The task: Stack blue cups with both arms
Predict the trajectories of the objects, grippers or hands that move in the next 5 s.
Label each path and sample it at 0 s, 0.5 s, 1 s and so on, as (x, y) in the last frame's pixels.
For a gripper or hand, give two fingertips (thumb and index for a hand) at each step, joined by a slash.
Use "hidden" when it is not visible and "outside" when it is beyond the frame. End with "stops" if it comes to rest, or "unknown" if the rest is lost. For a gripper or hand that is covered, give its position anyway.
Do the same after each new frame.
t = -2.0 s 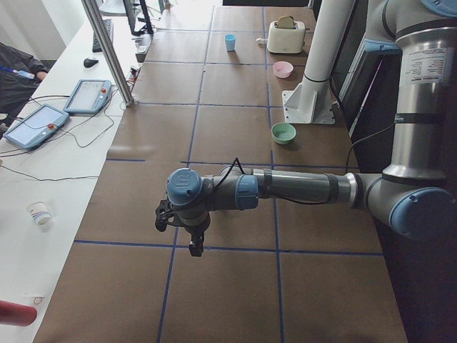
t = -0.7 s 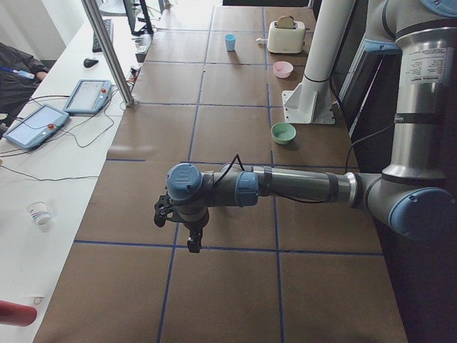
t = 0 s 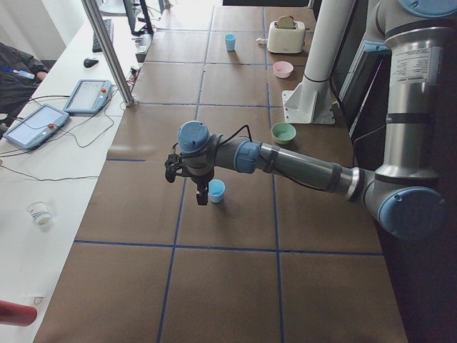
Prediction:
blue cup: (216, 191) (216, 191) (216, 191) (216, 191) (216, 190) (216, 189) (214, 148) (216, 123) (220, 111) (224, 100) (226, 99)
robot's left gripper: (206, 203)/(208, 180) (215, 204)/(215, 183) (218, 205)/(218, 186) (216, 206)/(216, 187) (216, 204)/(217, 189) (217, 192)/(217, 191) (216, 158)/(216, 157) (224, 112)/(224, 112) (225, 101)/(225, 100) stops

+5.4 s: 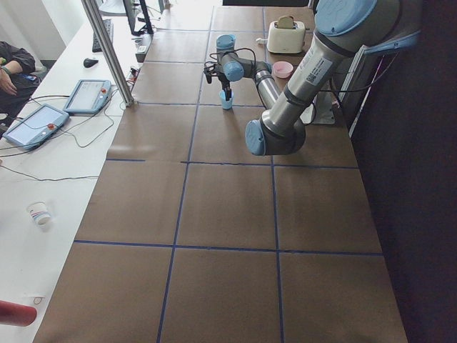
blue cup: (230, 42) hidden hidden hidden hidden hidden hidden (222, 39) (224, 53) (225, 66) (226, 79)
robot's left gripper: (228, 100)/(225, 90) (229, 100)/(226, 87) (229, 102)/(227, 89) (231, 104)/(229, 90) (231, 104)/(229, 90) (231, 104)/(230, 90) (231, 104)/(230, 90) (230, 114)/(229, 101) (221, 138)/(224, 124) (203, 164)/(209, 149) (188, 191)/(198, 173)
robot's right gripper: outside outside (226, 19)/(228, 15) (231, 32)/(233, 26) (232, 37)/(235, 31) (233, 39)/(234, 35) (230, 37)/(230, 37) (221, 31)/(221, 31) (220, 46)/(220, 46) (228, 66)/(228, 66) (230, 77)/(230, 77)

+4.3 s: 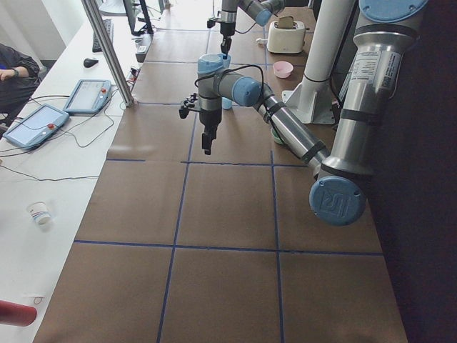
blue cup: (225, 62) (225, 74) (226, 87) (226, 94) stops
hand on the left: outside outside outside outside outside outside outside outside (6, 52)/(12, 59) (10, 59)/(14, 66) (13, 67)/(15, 73)
hand on the right: (1, 74)/(1, 79) (1, 75)/(2, 81) (1, 76)/(2, 83) (1, 76)/(2, 84) (1, 76)/(2, 84) (1, 76)/(2, 84) (1, 76)/(3, 84) (2, 70)/(2, 73) (3, 58)/(1, 54) (3, 49)/(1, 44) (2, 41)/(1, 35)
robot's left gripper: (209, 154)/(214, 140) (192, 183)/(201, 165) (185, 199)/(195, 179) (184, 201)/(195, 181) (184, 207)/(194, 187) (185, 236)/(193, 212) (198, 257)/(205, 231) (200, 260)/(206, 233) stops
robot's right gripper: (226, 60)/(226, 60) (230, 74)/(230, 74) (229, 79)/(229, 79) (228, 80)/(230, 77) (223, 73)/(226, 66) (212, 49)/(213, 43) (209, 28)/(208, 22) (215, 14)/(213, 8) (224, 7)/(222, 2) (232, 3)/outside (233, 2)/outside

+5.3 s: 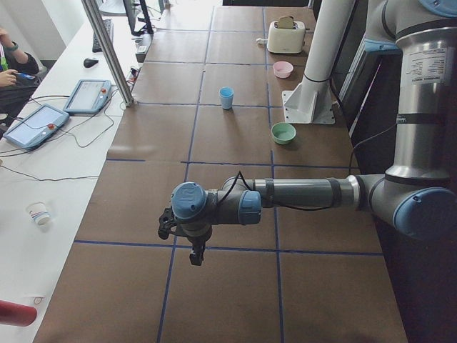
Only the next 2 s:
hand on the right: (1, 36)/(1, 30) (1, 28)/(1, 21) (1, 27)/(1, 19) (1, 30)/(0, 23) (1, 32)/(0, 26)

